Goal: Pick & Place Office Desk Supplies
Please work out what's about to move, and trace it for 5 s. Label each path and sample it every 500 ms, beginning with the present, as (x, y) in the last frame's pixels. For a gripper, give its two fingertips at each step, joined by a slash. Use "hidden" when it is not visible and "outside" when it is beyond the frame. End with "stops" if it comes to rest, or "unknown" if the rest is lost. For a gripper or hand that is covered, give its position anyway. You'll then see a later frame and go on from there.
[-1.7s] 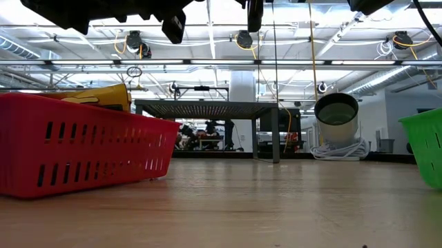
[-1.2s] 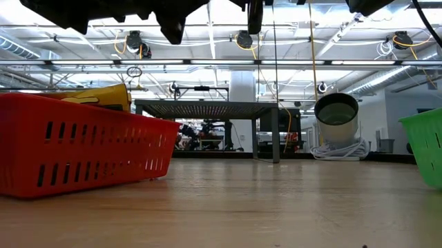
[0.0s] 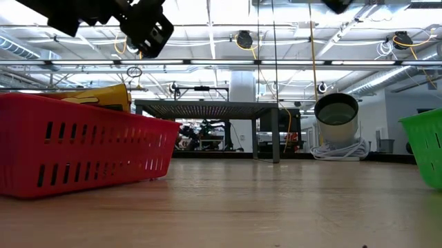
robot's left gripper: outside outside outside outside outside outside outside (181, 28)/outside (109, 57)/(99, 37) (58, 98)/(43, 84) (60, 132)/(44, 122)
robot's right gripper: outside outside outside outside outside outside outside outside outside (267, 18)/(264, 30) (267, 19)/(264, 31)

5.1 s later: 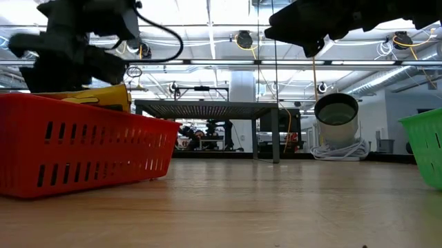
robot's left gripper: (60, 137)/(46, 129) (71, 141)/(63, 137) (76, 140)/(68, 136) (55, 161)/(47, 158) (61, 160)/(50, 158) (59, 160)/(46, 157) (63, 160)/(55, 158) (67, 160)/(63, 156) (70, 159)/(70, 154) (85, 154)/(88, 141) (74, 159)/(77, 154)

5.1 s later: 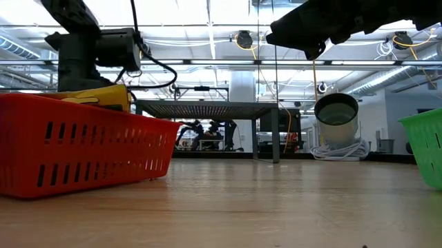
red plastic basket: (73, 145) (73, 145) (73, 145) (73, 145) (73, 145) (73, 145) (73, 145) (79, 144) (107, 143) (124, 143) (124, 143)
yellow cardboard box: (82, 105) (82, 105) (82, 105) (82, 105) (82, 105) (82, 105) (82, 105) (82, 102) (86, 97) (90, 95) (90, 95)
small dark item with cord: hidden hidden hidden hidden hidden hidden hidden (129, 28) (147, 3) hidden hidden
robot's left gripper: (74, 159)/(76, 155) (74, 158)/(76, 157) (68, 167)/(69, 169) (66, 168)/(67, 170) (69, 167)/(69, 167) (103, 136)/(103, 135) (111, 90)/(111, 90) (131, 29)/(131, 28) outside outside outside
robot's right gripper: (270, 27)/(266, 38) (270, 27)/(266, 38) (269, 25)/(266, 36) (269, 25)/(266, 36) (269, 24)/(266, 36) (269, 24)/(266, 36) (269, 24)/(266, 36) (275, 12)/(272, 25) outside/(286, 3) outside/(291, 0) outside

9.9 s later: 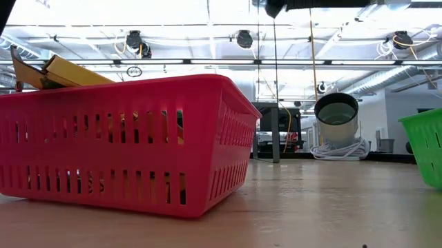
robot's left gripper: outside outside outside outside outside outside outside outside (105, 43)/(104, 26) (70, 59)/(69, 46) (67, 117)/(57, 112)

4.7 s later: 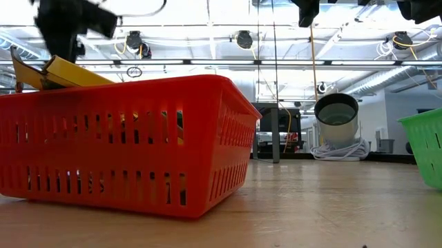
robot's left gripper: (65, 80)/(61, 71) (65, 128)/(52, 127) (65, 140)/(46, 140) (67, 153)/(54, 152) (53, 166)/(38, 169) (44, 166)/(34, 167) (39, 161)/(38, 161) (84, 116)/(83, 116) (100, 107)/(99, 106) (106, 110)/(101, 103) (107, 113)/(101, 107)

